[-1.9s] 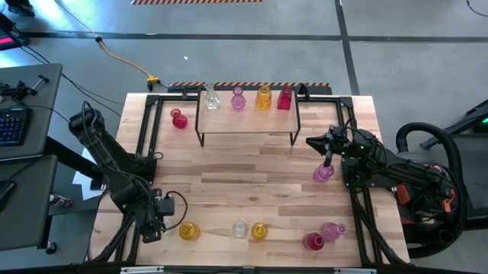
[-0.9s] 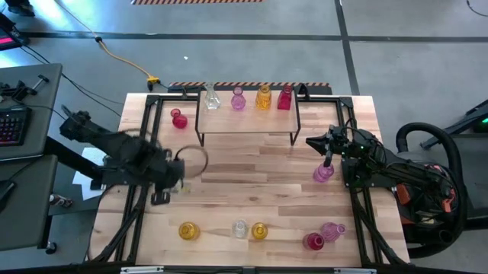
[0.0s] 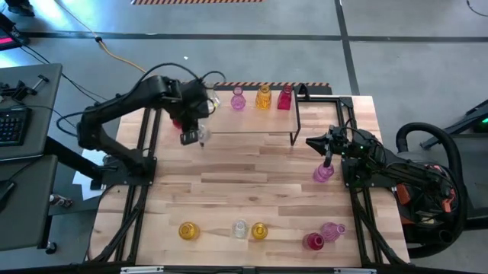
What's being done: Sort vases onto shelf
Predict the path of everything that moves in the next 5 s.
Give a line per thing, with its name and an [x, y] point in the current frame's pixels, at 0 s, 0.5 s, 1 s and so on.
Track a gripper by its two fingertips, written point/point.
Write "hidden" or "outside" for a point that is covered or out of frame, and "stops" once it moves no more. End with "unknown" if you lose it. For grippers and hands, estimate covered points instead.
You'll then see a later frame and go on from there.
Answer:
clear glass vase: [202, 134] [208, 123] [210, 118] [211, 114] [212, 111] stops
robot's left gripper: [197, 127]/[198, 127] [204, 117]/[204, 118] [208, 109]/[208, 110] [207, 107]/[208, 108] [208, 103]/[208, 105] [209, 102]/[210, 103] [208, 103]/[208, 104] [208, 102]/[208, 104] [209, 99]/[210, 103] [209, 98]/[210, 102] [206, 96]/[207, 100]

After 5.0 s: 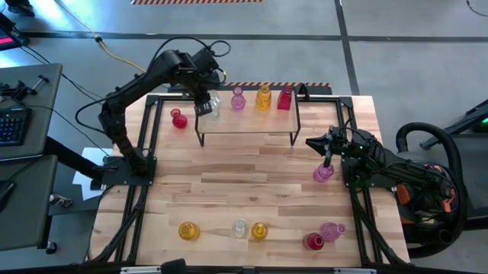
robot's left gripper: [206, 96]/[207, 100] [205, 101]/[206, 105] [218, 125]/[218, 130] [232, 163]/[232, 168] [243, 206]/[241, 211] [257, 225]/[254, 230] [261, 228]/[259, 233] [264, 223]/[261, 230] [263, 226]/[260, 232] [263, 225]/[260, 231] [259, 226]/[258, 226]

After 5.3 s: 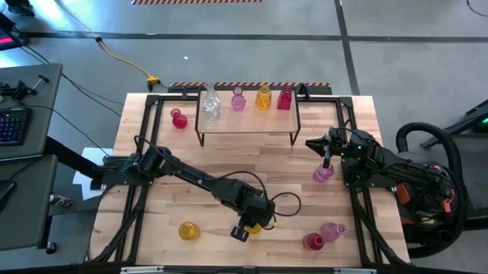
yellow glass vase: [254, 225] [260, 199] [253, 162] [254, 138] [258, 124] [260, 120] stops
robot's left gripper: [257, 221]/[257, 222] [263, 192]/[263, 193] [254, 150]/[254, 151] [254, 135]/[254, 136] [259, 118]/[259, 119] [261, 113]/[260, 114] [261, 112]/[261, 114] [262, 112]/[261, 114] [262, 113]/[262, 115] [264, 110]/[263, 113] [265, 110]/[264, 113]

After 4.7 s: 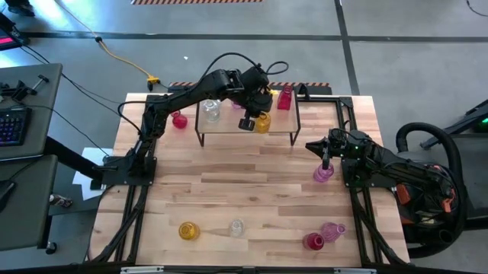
robot's left gripper: [265, 110]/[264, 113] [266, 108]/[265, 111] [266, 104]/[265, 107] [265, 100]/[265, 104] [255, 109]/[255, 112] [220, 112]/[219, 116] [207, 113]/[207, 116] [204, 125]/[203, 128] [195, 131]/[195, 134] stops
robot's right gripper: [305, 146]/[306, 145] [305, 146]/[306, 145] [305, 146]/[306, 145] [305, 146]/[306, 145] [305, 146]/[306, 145] [305, 147]/[305, 146] [305, 147]/[305, 146] [305, 146]/[305, 145] [308, 137]/[308, 136] [308, 142]/[307, 141] [309, 135]/[308, 135]

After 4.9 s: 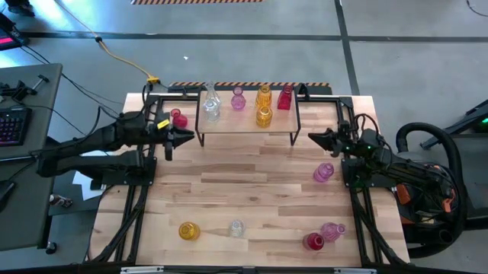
robot's right gripper: [308, 135]/[308, 135] [312, 133]/[311, 132] [341, 137]/[341, 136] [338, 149]/[339, 148] [340, 150]/[341, 150] [340, 153]/[342, 152] [337, 160]/[342, 159] [331, 166]/[336, 163] [328, 168]/[334, 167] [332, 165]/[337, 164] [334, 165]/[338, 164]

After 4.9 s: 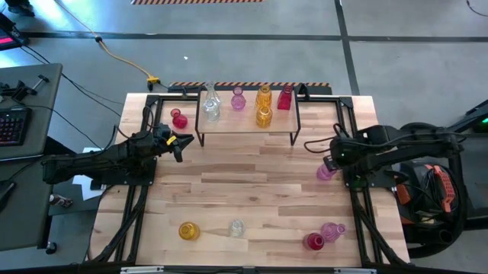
pink glass vase: [327, 171] [327, 172] [327, 172] [324, 173] [314, 165] [298, 158] [277, 160] [260, 166] [255, 169] [255, 169] [255, 174]
robot's right gripper: [333, 165]/[338, 164] [333, 164]/[338, 162] [334, 164]/[335, 164] [332, 167]/[332, 166] [323, 160]/[323, 160] [305, 149]/[305, 149] [281, 147]/[281, 147] [263, 157]/[263, 157] [257, 161]/[257, 161] [257, 163]/[257, 162] [255, 166]/[256, 164]

